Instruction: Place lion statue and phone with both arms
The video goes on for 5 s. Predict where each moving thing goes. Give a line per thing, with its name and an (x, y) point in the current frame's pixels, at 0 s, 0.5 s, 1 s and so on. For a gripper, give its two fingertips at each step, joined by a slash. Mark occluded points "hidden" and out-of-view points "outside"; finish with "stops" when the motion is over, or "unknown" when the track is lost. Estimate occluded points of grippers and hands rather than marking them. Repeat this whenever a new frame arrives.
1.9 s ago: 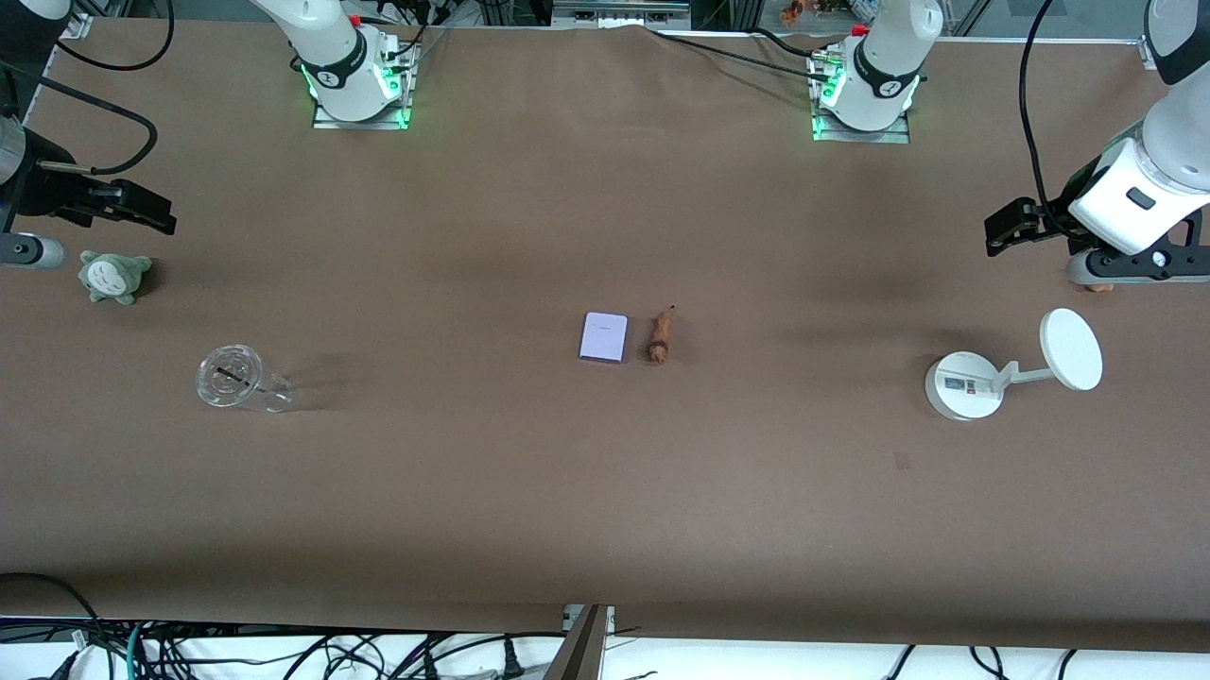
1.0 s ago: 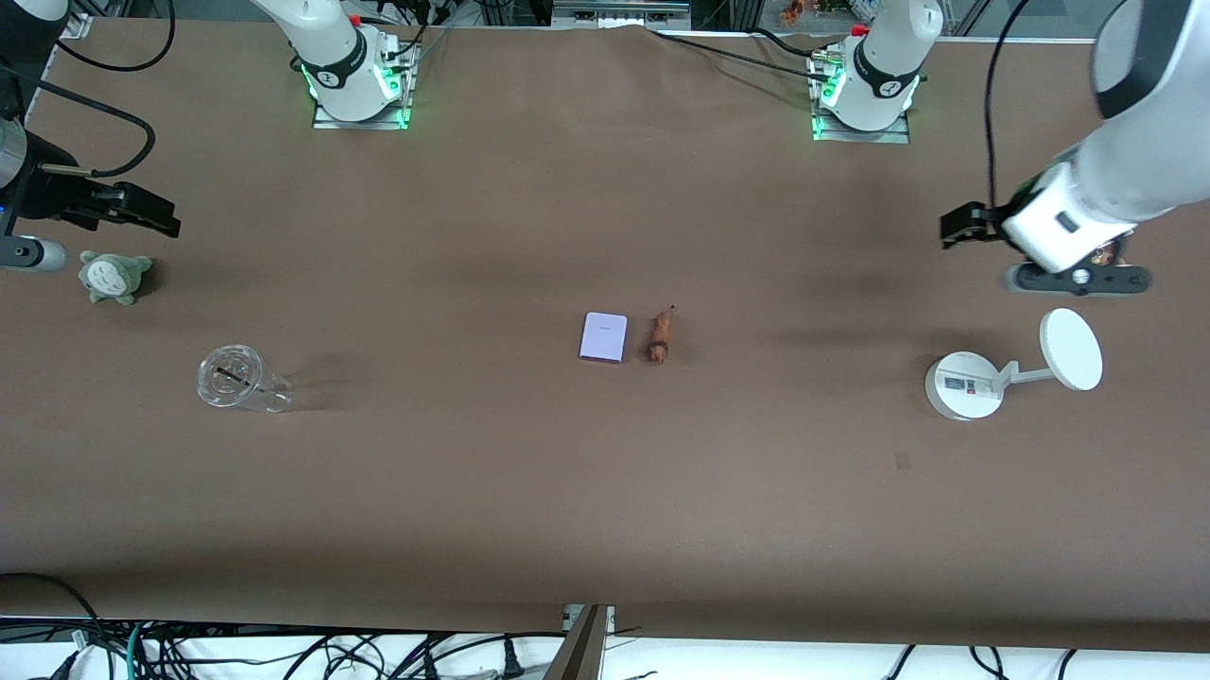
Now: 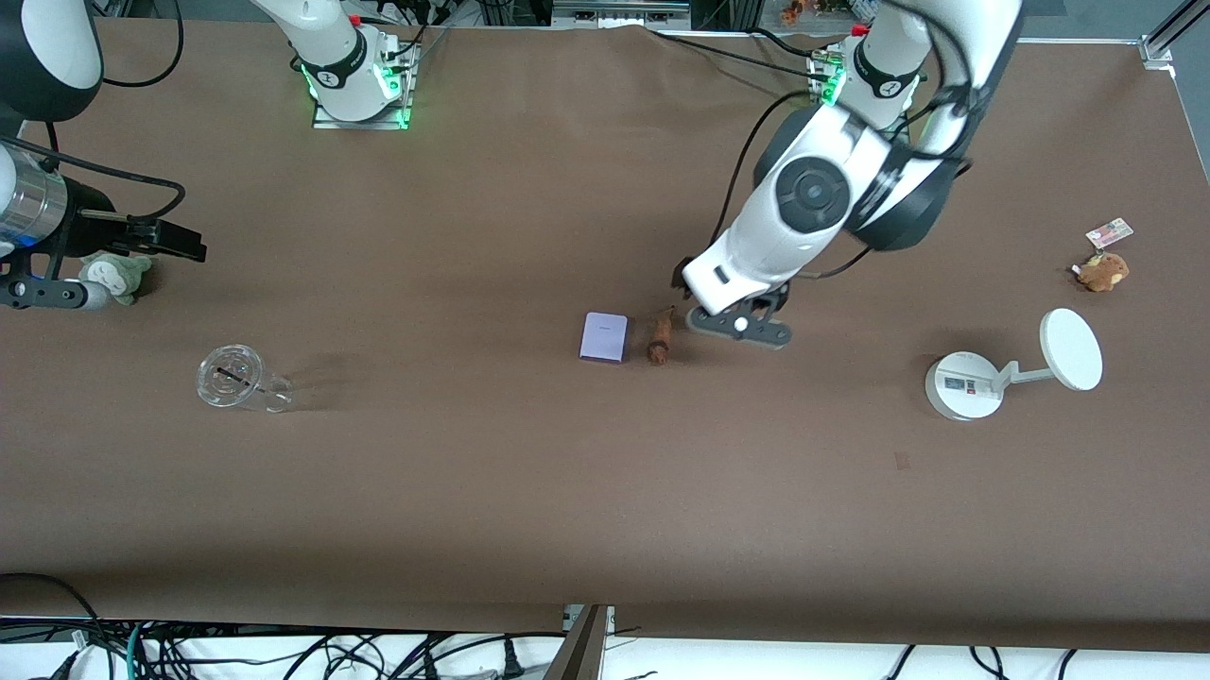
brown lion statue: (660, 338) hidden hidden hidden hidden hidden hidden (915, 376) stops
robot's left gripper: (688, 293)/(745, 306) (642, 334)/(691, 349) (637, 335)/(682, 349) (649, 340)/(667, 346) (741, 323)/(761, 326) (881, 370)/(902, 370) (897, 388)/(917, 388) (889, 390)/(937, 389) (936, 368)/(1003, 365) (1012, 339)/(1091, 331) (1012, 321)/(1089, 311)
robot's right gripper: (133, 249)/(201, 255) (149, 260)/(217, 265) (203, 293)/(268, 299) (307, 328)/(368, 337) (401, 343)/(457, 356) (512, 341)/(561, 356) (569, 327)/(616, 340) (581, 318)/(628, 328) (581, 322)/(628, 330) (583, 327)/(630, 335) (584, 333)/(624, 339)

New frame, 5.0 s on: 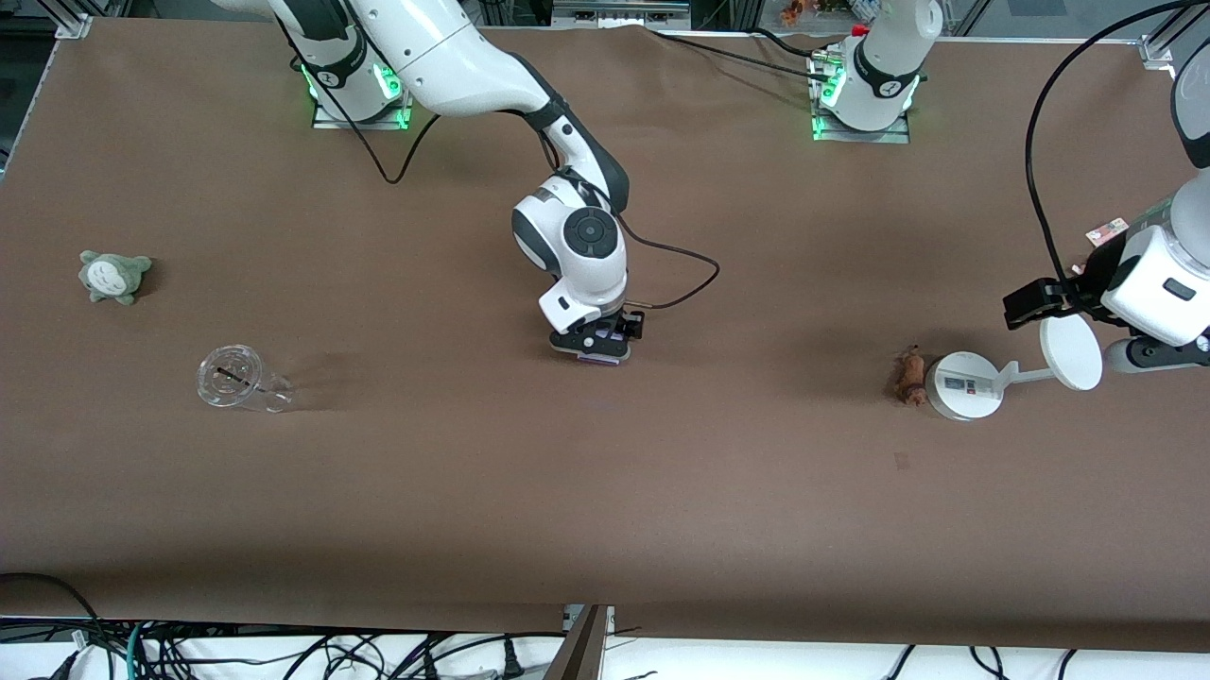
lavender phone: (601, 338) (527, 384) (426, 409) (367, 405) (355, 397) stops
robot's left gripper: (1011, 320)/(1088, 311) (1005, 309)/(1083, 300) (1013, 289)/(1092, 289) (1003, 272)/(1080, 272) stops
robot's right gripper: (584, 334)/(624, 340) (529, 374)/(573, 379) (380, 406)/(426, 407) (342, 397)/(387, 397) (331, 389)/(375, 389) (319, 389)/(368, 387) (283, 399)/(341, 396) (153, 366)/(223, 363) (98, 297)/(173, 295) (73, 224)/(149, 222) (86, 217)/(160, 215)

